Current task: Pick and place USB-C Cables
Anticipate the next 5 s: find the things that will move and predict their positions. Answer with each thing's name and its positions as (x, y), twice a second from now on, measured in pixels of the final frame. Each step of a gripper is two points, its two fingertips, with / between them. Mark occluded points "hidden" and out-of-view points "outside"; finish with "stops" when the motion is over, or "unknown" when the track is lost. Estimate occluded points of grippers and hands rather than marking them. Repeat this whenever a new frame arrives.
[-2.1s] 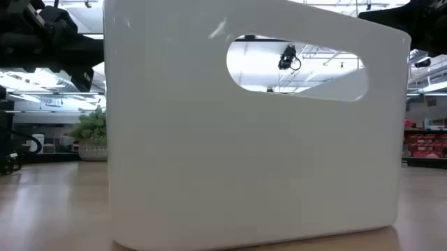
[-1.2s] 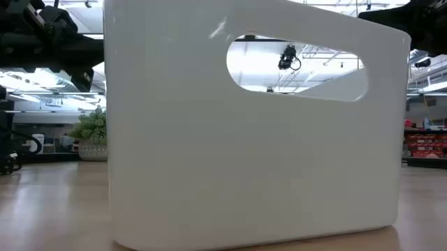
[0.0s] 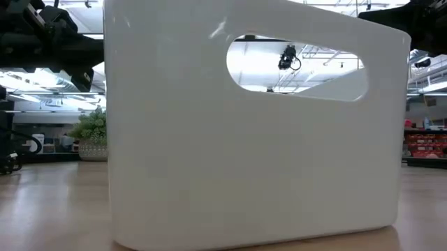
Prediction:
robot's right gripper: (355, 12)/(351, 16) (355, 12)/(351, 16) (355, 12)/(351, 17) (357, 5)/(353, 10) outside/(354, 4) outside/(352, 4) (351, 4)/(349, 10) outside (348, 7)/(347, 12) (345, 18)/(344, 24) (341, 36)/(340, 42)

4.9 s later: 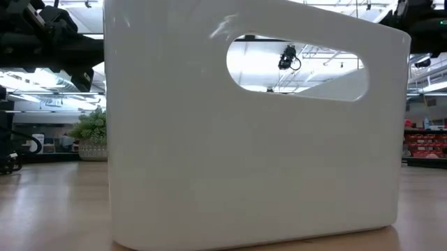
robot's right gripper: (341, 35)/(341, 40) (338, 43)/(338, 48) (334, 38)/(333, 43) (323, 30)/(323, 35) (309, 25)/(310, 30) (295, 6)/(296, 12) outside outside (280, 24)/(282, 25) (276, 14)/(279, 16) outside/(278, 4)

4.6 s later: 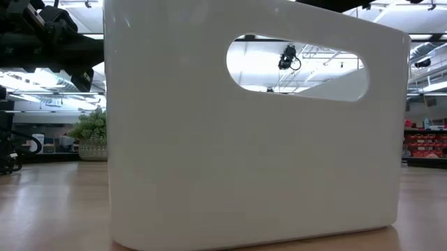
robot's right gripper: (277, 13)/(279, 16) outside/(278, 1) outside/(277, 2) outside/(277, 4) (276, 3)/(278, 9) (276, 7)/(279, 12) (276, 7)/(279, 12) (276, 7)/(279, 12) (271, 26)/(274, 31) (260, 71)/(264, 73) (264, 99)/(270, 100)

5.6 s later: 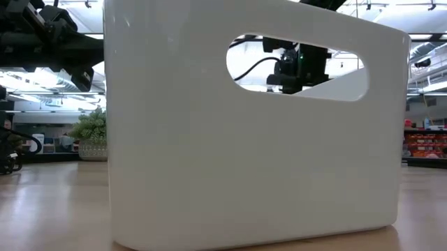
robot's right gripper: (295, 117)/(312, 117) (297, 121)/(311, 120) (301, 138)/(315, 137) (301, 147)/(314, 146) (293, 146)/(308, 146) (292, 144)/(307, 143) (286, 143)/(300, 144) (291, 145)/(310, 143) (297, 154)/(315, 152) (301, 157)/(314, 156) (294, 150)/(305, 149)

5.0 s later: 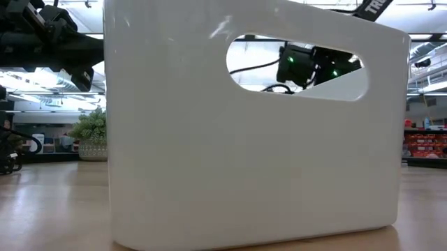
white plastic caddy: (255, 125) (255, 125) (255, 125) (255, 125) (255, 125) (255, 125) (255, 125) (255, 124) (253, 123) (252, 121) (264, 121)
coiled white USB-C cable: hidden hidden (257, 60) hidden hidden hidden (249, 38) (264, 59) hidden hidden hidden
robot's right gripper: (294, 150)/(305, 149) (273, 108)/(282, 109) (238, 55)/(250, 65) outside/(237, 19) outside/(192, 6) outside/(195, 21) (189, 47)/(221, 64) (197, 90)/(231, 104) (202, 129)/(235, 139) (205, 134)/(239, 143) (197, 112)/(243, 127)

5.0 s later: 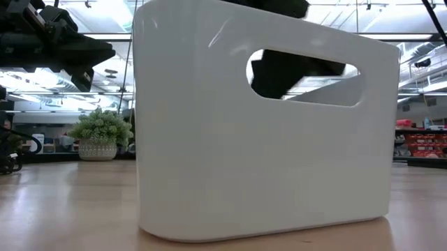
robot's right gripper: (197, 112)/(243, 127) (200, 33)/(234, 51) (213, 62)/(233, 67) (231, 82)/(243, 81) (236, 96)/(248, 93) (252, 116)/(267, 111) (264, 123)/(281, 117) (260, 146)/(282, 145) (261, 146)/(283, 145) (264, 158)/(286, 157) (267, 158)/(280, 157)

